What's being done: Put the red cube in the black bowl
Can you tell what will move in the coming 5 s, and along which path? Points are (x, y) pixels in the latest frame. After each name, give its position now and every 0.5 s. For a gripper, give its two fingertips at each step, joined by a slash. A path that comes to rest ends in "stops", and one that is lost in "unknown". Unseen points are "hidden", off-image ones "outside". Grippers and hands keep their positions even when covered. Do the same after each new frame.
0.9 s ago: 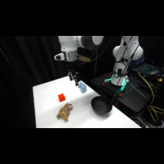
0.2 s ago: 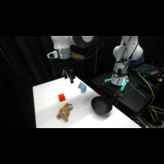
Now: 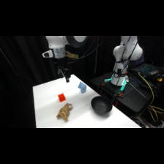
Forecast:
red cube: (61, 98) (61, 98) (61, 98) (61, 98) (61, 98) (61, 98) (62, 98) (61, 96) (63, 93) (68, 91) (78, 93)
black robot gripper: (68, 82)/(63, 77) (63, 85)/(59, 80) (59, 88)/(56, 84) (59, 92)/(56, 87) (60, 95)/(57, 91) (62, 98)/(59, 94) (63, 99)/(60, 95) (63, 98)/(60, 94) (65, 94)/(61, 91) (71, 93)/(67, 89) (81, 95)/(76, 91)

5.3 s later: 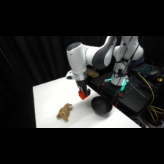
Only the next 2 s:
red cube: (83, 95) (90, 96) (98, 98) (101, 101) (103, 103)
black robot gripper: (87, 96)/(81, 92) (94, 97)/(88, 93) (102, 99)/(96, 95) (105, 100)/(97, 95) (104, 99)/(94, 93)

